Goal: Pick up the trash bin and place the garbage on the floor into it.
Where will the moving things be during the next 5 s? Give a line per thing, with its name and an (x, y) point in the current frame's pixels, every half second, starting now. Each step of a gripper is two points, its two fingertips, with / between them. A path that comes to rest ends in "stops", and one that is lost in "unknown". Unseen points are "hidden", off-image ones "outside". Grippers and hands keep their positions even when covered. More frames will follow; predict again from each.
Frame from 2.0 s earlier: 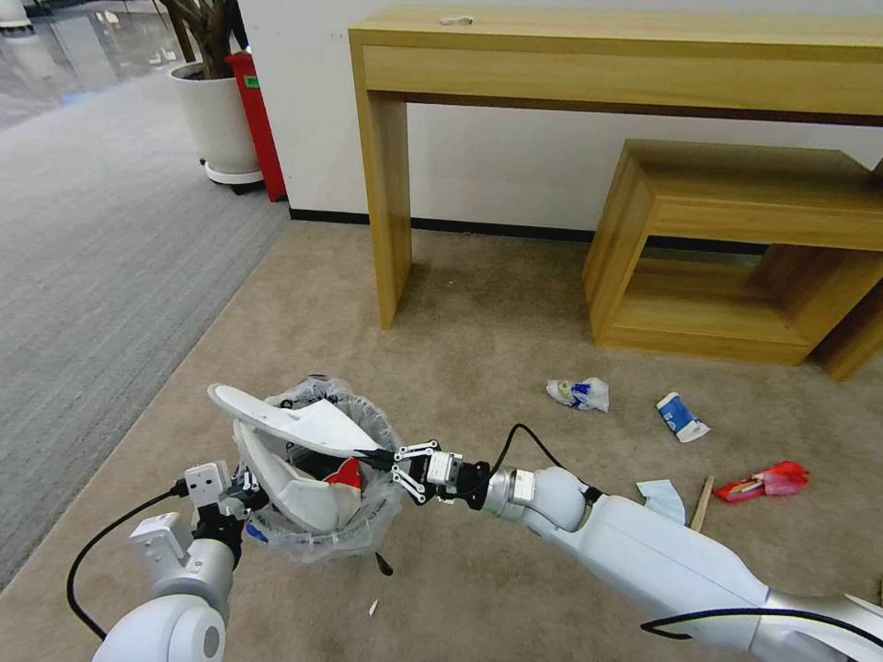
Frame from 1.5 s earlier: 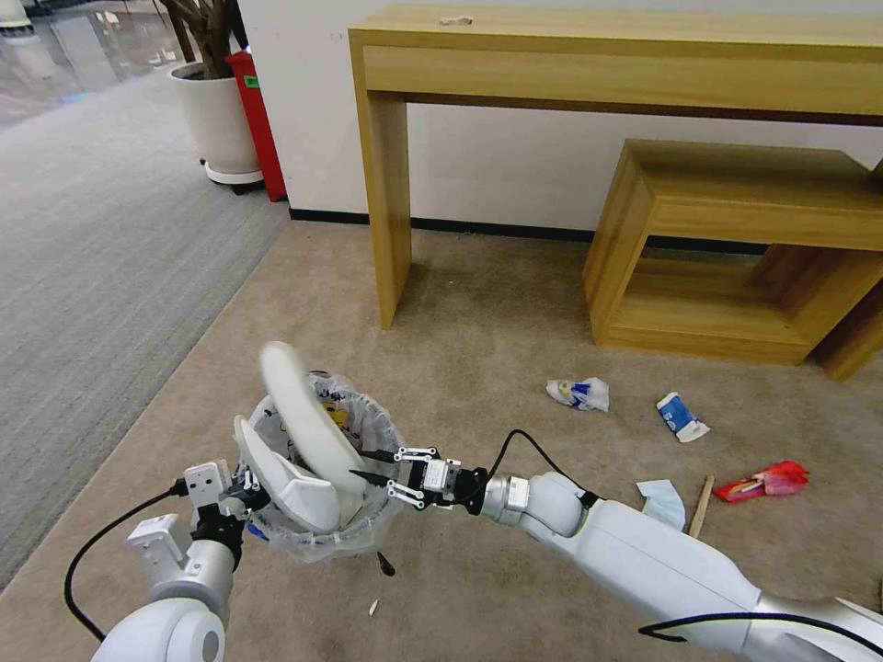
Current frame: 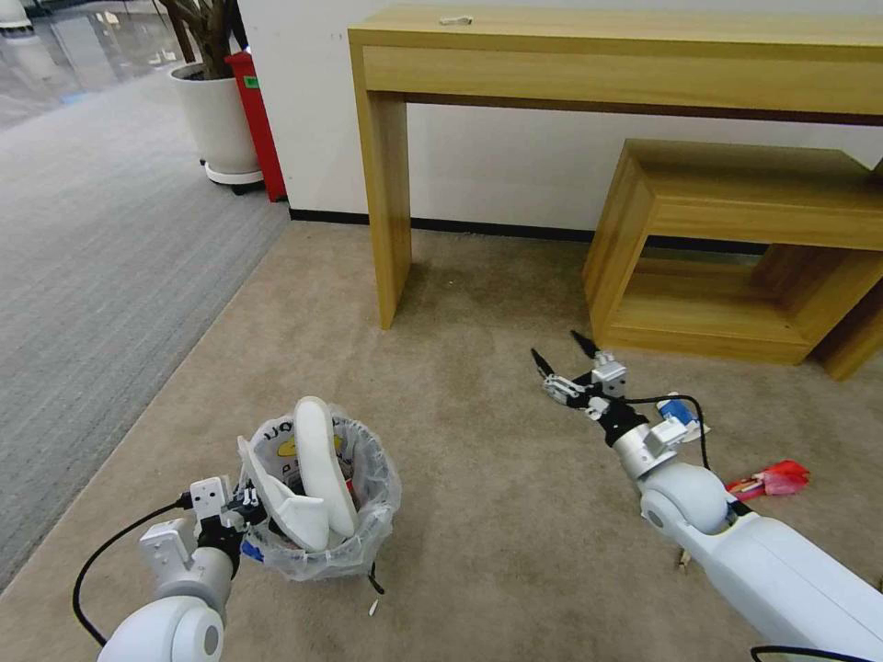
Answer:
trash bin with plastic liner: (319, 494) (318, 487) (317, 481) (316, 474) (315, 475) stops
white slipper: (323, 466) (322, 460) (321, 454) (320, 448) (319, 447) (317, 447) stops
white slipper: (286, 502) (284, 496) (283, 490) (281, 484) (281, 484) (279, 484) stops
light blue face mask: (662, 505) (661, 504) (659, 504) (658, 503) (614, 481) (576, 463) (566, 459) (566, 462) (569, 474) (573, 490) (576, 503)
wooden stick: (697, 521) (695, 521) (694, 521) (693, 521) (646, 494) (606, 471) (596, 468) (597, 470) (600, 483) (605, 500) (609, 512)
crumpled white and blue wrapper: (579, 394) (578, 394) (577, 394) (575, 393) (529, 383) (488, 375) (477, 375) (477, 377) (477, 385) (478, 398) (479, 406)
robot's left gripper: (258, 477)/(260, 477) (260, 470)/(262, 469) (257, 458)/(259, 458) (253, 457)/(255, 457) (252, 458)/(253, 458) (250, 457)/(252, 457) (245, 457)/(247, 457) stops
robot's right gripper: (571, 334)/(531, 353) (643, 332)/(587, 346) (691, 344)/(630, 350) (685, 352)/(626, 357) (680, 354)/(621, 360) (677, 352)/(619, 360) (671, 350)/(613, 359) (678, 353)/(619, 362) stops

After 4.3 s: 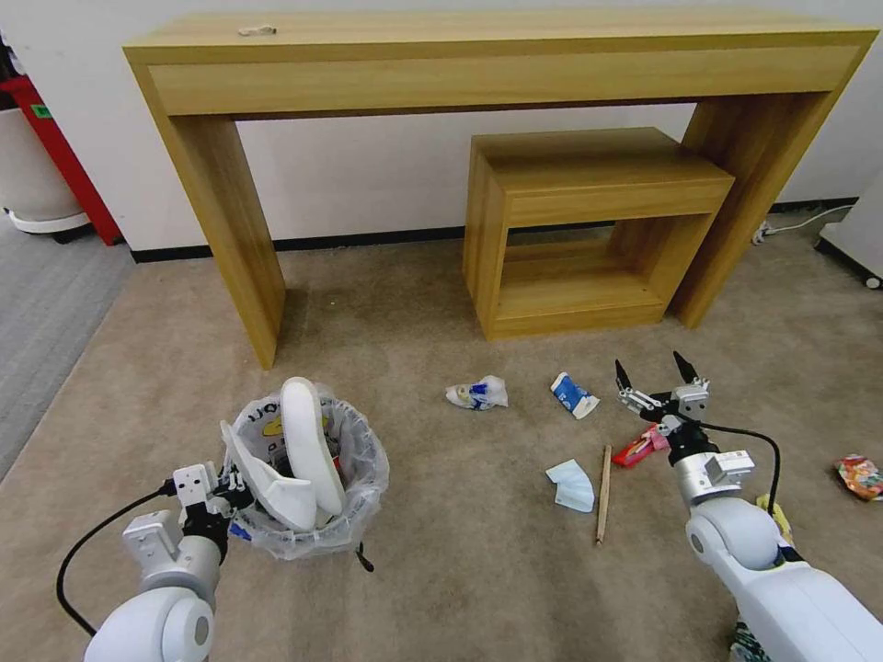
light blue face mask: (571, 485) (575, 498) (578, 510) (581, 520) (581, 520) (581, 520) (581, 520) (581, 520) (581, 519) (574, 505) (531, 448)
wooden stick: (603, 495) (607, 507) (612, 520) (615, 530) stops
crumpled white and blue wrapper: (477, 394) (479, 403) (480, 411) stops
robot's right gripper: (676, 355)/(618, 363) (675, 357)/(617, 365) (673, 357)/(615, 366) (681, 384)/(624, 392) (681, 459)/(632, 485) (641, 526)/(608, 566) (614, 516)/(582, 553) (608, 514)/(578, 546) (596, 513)/(573, 538) (587, 519)/(580, 527) (578, 497)/(578, 498)

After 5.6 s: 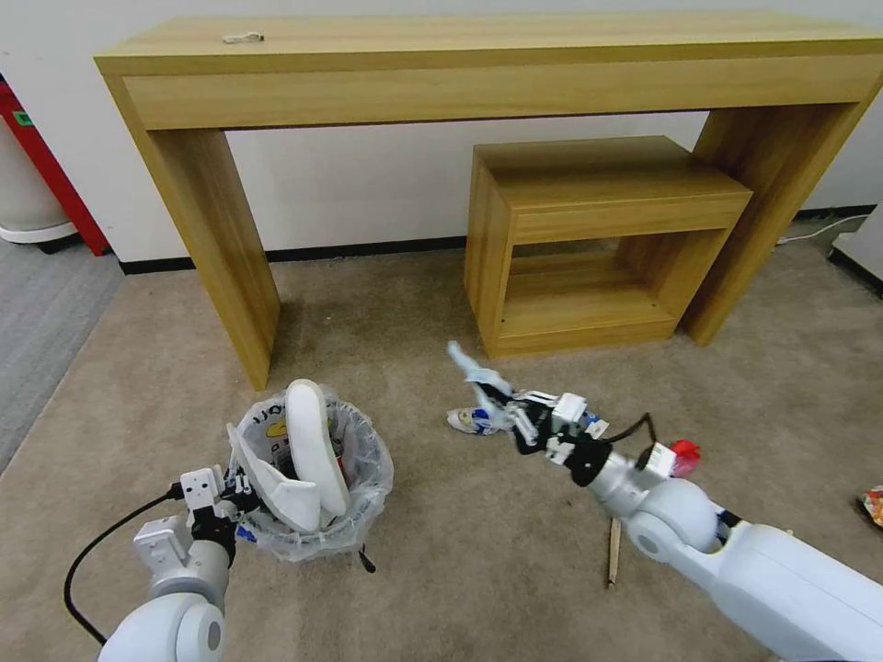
white slipper: (315, 447) (317, 443) (319, 439) (324, 440) (328, 444) (329, 447) (329, 452) (327, 460) stops
white slipper: (277, 484) (278, 479) (278, 475) (283, 469) (288, 464) (289, 466) (290, 471) (290, 477) stops
light blue face mask: (480, 381) (425, 409) (371, 438) (351, 451) (353, 449) (353, 444) (355, 456) (355, 462) stops
robot's right gripper: (489, 379)/(489, 380) (394, 403)/(394, 403) (349, 442)/(349, 442) (343, 454)/(343, 455) (357, 441)/(346, 454) (373, 400)/(340, 436) (391, 349)/(346, 384) (527, 339)/(480, 357) (652, 454)/(596, 457) (680, 527)/(623, 513) (651, 537)/(599, 525)

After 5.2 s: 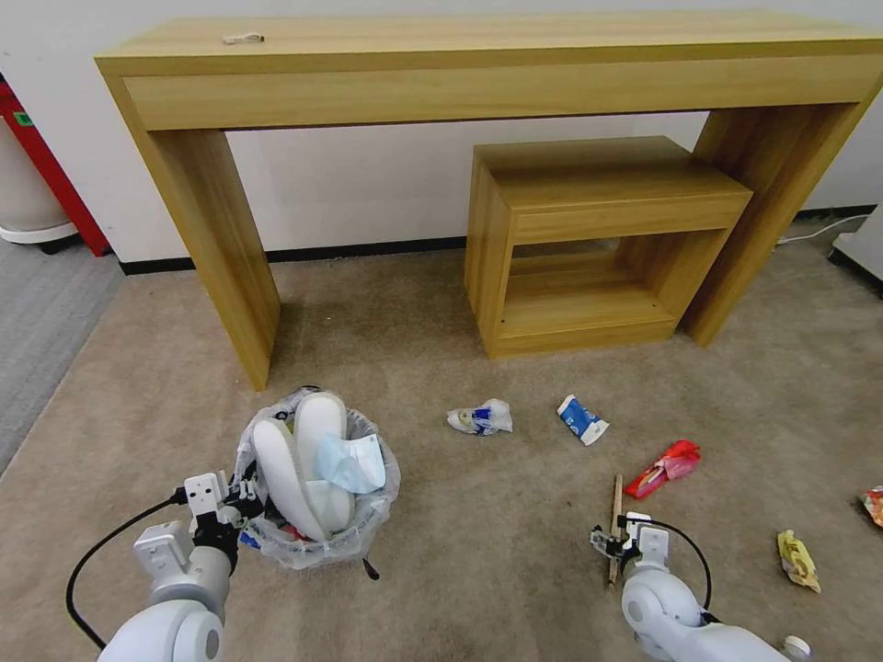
wooden stick: (615, 530) (615, 530) (615, 530) (615, 528) (585, 443) (501, 344) (405, 327) (340, 368) (337, 399) (333, 415) (325, 433)
robot's right gripper: (650, 538)/(599, 527) (640, 538)/(601, 529) (630, 538)/(604, 533) (619, 539)/(617, 539) (605, 489)/(605, 489) (505, 351)/(505, 351) (393, 335)/(393, 335) (344, 386)/(343, 386) (343, 414)/(342, 414) (339, 429)/(339, 430) (342, 425)/(329, 441)

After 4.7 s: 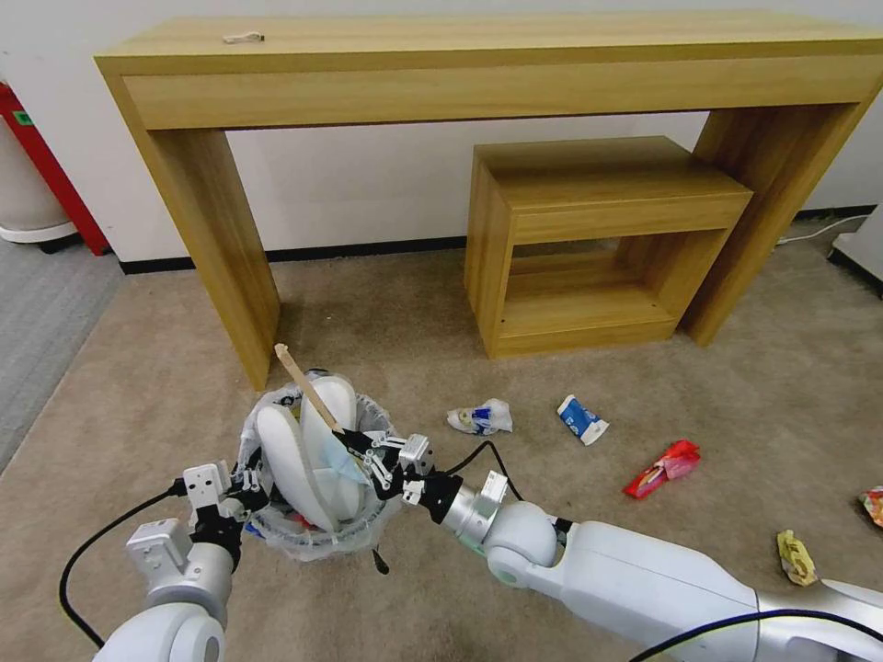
wooden stick: (331, 422) (322, 439) (318, 445) (316, 450) stops
crumpled white and blue wrapper: (481, 418) (481, 418) (481, 418) (481, 418) (481, 418) (481, 418) (481, 424) (483, 445) (484, 455) stops
robot's right gripper: (337, 433)/(337, 433) (348, 419)/(325, 448) (377, 364)/(332, 403) (475, 316)/(427, 326) (552, 342)/(504, 348) (603, 341)/(552, 352) (606, 345)/(554, 358) (599, 347)/(548, 360) (583, 365)/(535, 374) (561, 426)/(516, 430) (540, 438)/(496, 446)

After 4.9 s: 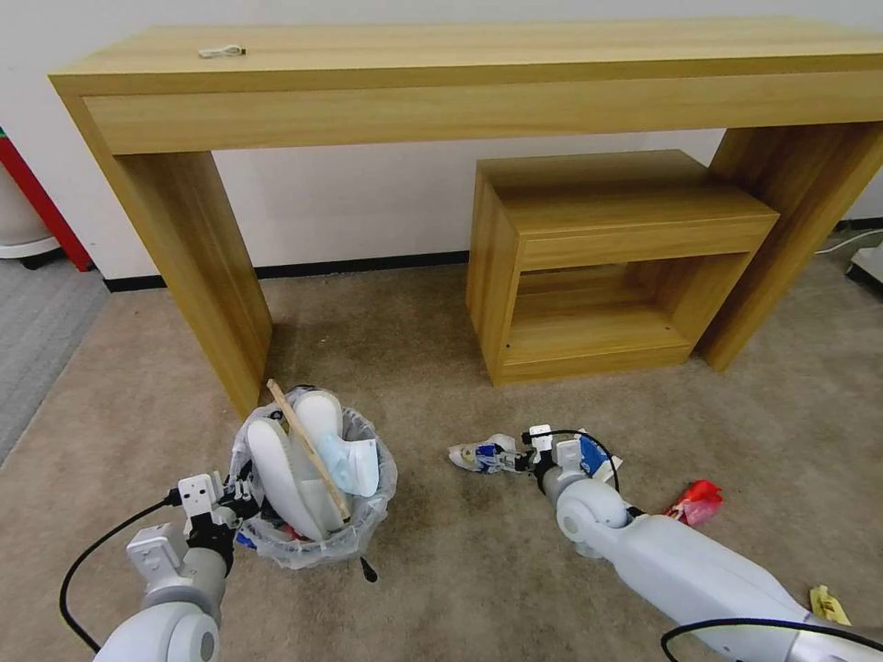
white slipper: (319, 459) (322, 457) (319, 458) (319, 457) (317, 451) (319, 452) (320, 466) (322, 470) (323, 461) (313, 447) (313, 441)
crumpled white and blue wrapper: (484, 455) (484, 455) (484, 455) (479, 455) (461, 461) (466, 463) (461, 414) (418, 367) (326, 393) (309, 394) (312, 437)
robot's right gripper: (541, 438)/(497, 445) (526, 414)/(496, 445) (519, 433)/(497, 465) (495, 439)/(475, 470) (475, 447)/(460, 473) (477, 462)/(473, 469) (489, 427)/(489, 427) (417, 362)/(417, 363) (336, 395)/(336, 395) (327, 393)/(327, 393) (331, 430)/(331, 430)

